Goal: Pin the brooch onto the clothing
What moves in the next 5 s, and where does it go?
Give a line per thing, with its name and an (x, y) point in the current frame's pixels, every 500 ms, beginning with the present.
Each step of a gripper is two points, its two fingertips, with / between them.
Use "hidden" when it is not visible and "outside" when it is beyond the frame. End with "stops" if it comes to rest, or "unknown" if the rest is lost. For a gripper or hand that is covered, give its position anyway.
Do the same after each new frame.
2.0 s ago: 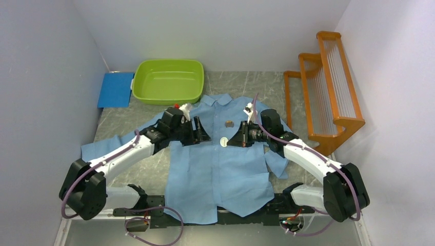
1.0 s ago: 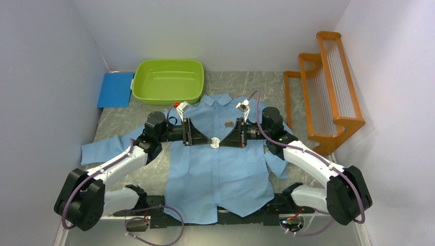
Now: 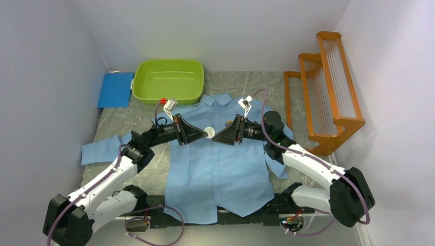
robot's right gripper: (212, 139)/(215, 136) (205, 136)/(207, 134) (205, 132)/(207, 129) (205, 132)/(206, 130) (206, 135)/(206, 134) (205, 135)/(205, 134) (203, 144)/(211, 139) (208, 137)/(212, 132) (206, 135)/(208, 133) stops

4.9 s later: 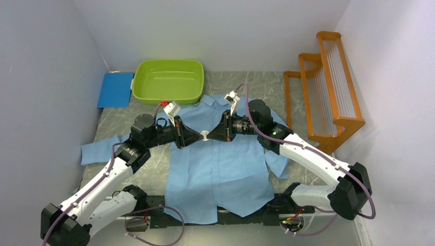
round white brooch: (205, 135) (206, 137) (206, 137) (205, 138) (204, 137) (203, 134) (202, 132) (200, 131) stops
robot's left gripper: (203, 136)/(203, 136) (204, 138)/(204, 138) (203, 138)/(203, 138) (203, 137)/(203, 137) (205, 141)/(205, 141) (202, 137)/(202, 137) (194, 130)/(194, 130) stops
robot's right gripper: (207, 135)/(208, 135) (208, 137)/(210, 135) (207, 137)/(207, 136) (205, 137)/(206, 136) (207, 148)/(217, 136) (211, 142)/(222, 130) (213, 127)/(221, 128) (206, 129)/(209, 131) (202, 128)/(204, 130) (200, 128)/(201, 129) (199, 127)/(200, 128)

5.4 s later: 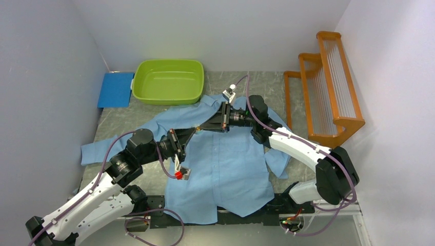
round white brooch: (198, 129) (214, 131) (231, 132) (248, 134) (248, 134) (245, 135) (239, 132) (233, 128) (232, 126) (237, 128) (235, 131)
robot's left gripper: (195, 130)/(195, 130) (201, 130)/(200, 153) (197, 150)/(212, 153) (210, 160)/(222, 161) (210, 167)/(219, 169) (206, 175)/(215, 177) (204, 167)/(222, 173) (193, 156)/(210, 157) (191, 156)/(207, 154) (194, 158)/(210, 157) (194, 158)/(210, 158)
robot's right gripper: (199, 127)/(200, 127) (217, 118)/(217, 118) (248, 123)/(249, 123) (251, 131)/(251, 131) (251, 132)/(251, 132) (248, 134)/(248, 134) (240, 131)/(241, 131) (234, 123)/(234, 123) (236, 124)/(236, 125) (237, 127)/(237, 127) (236, 129)/(236, 129)

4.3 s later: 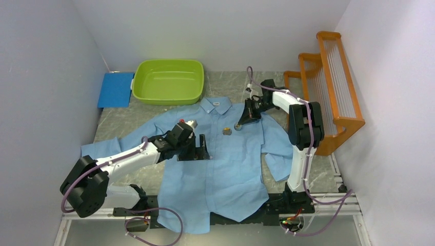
round white brooch: (238, 127) (236, 130) (239, 130) (245, 128) (248, 123) (242, 122) (234, 122) (233, 121) (236, 123) (245, 123) (252, 122)
robot's left gripper: (193, 159)/(209, 157) (194, 158)/(210, 157) (194, 158)/(210, 158) (193, 160)/(209, 160) (193, 152)/(209, 154) (201, 138)/(216, 142) (202, 142)/(215, 145) (200, 146)/(209, 148) stops
robot's right gripper: (239, 124)/(239, 124) (235, 129)/(236, 129) (238, 130)/(239, 130) (246, 125)/(246, 125) (249, 118)/(249, 118) (246, 119)/(246, 119) (235, 122)/(235, 122) (233, 118)/(234, 118) (238, 120)/(238, 120) (249, 120)/(249, 120) (253, 117)/(253, 118)

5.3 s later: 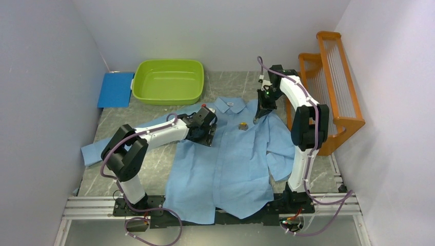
round white brooch: (256, 121) (258, 124) hidden hidden hidden hidden hidden hidden hidden (247, 127) (248, 121)
robot's left gripper: (195, 140)/(208, 144) (226, 120)/(237, 129) (248, 119)/(255, 129) (258, 118)/(263, 126) (260, 120)/(260, 120) (254, 125)/(254, 125) (250, 117)/(250, 117) (249, 116)/(249, 116) (251, 121)/(251, 121) (246, 125)/(246, 125) (247, 119)/(247, 119)
robot's right gripper: (257, 118)/(257, 118) (259, 121)/(260, 121) (259, 119)/(260, 119) (260, 118)/(260, 118) (261, 117)/(261, 117) (257, 107)/(268, 109) (265, 110)/(275, 114) (262, 128)/(270, 131) (259, 131)/(264, 133) (257, 130)/(261, 132) (257, 129)/(261, 131)

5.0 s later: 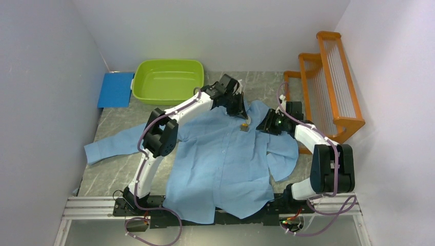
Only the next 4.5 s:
robot's left gripper: (247, 118)/(247, 118) (249, 118)/(249, 118) (247, 123)/(247, 123) (249, 123)/(249, 123) (251, 125)/(251, 125) (252, 126)/(252, 126) (255, 124)/(255, 124) (253, 119)/(253, 119) (252, 116)/(252, 116) (249, 114)/(249, 114)
robot's right gripper: (257, 128)/(262, 130) (258, 121)/(262, 123) (258, 122)/(258, 122) (255, 121)/(255, 121) (254, 122)/(254, 122) (253, 119)/(261, 122) (259, 113)/(272, 116) (261, 122)/(272, 126) (260, 124)/(265, 125) (260, 122)/(266, 123)

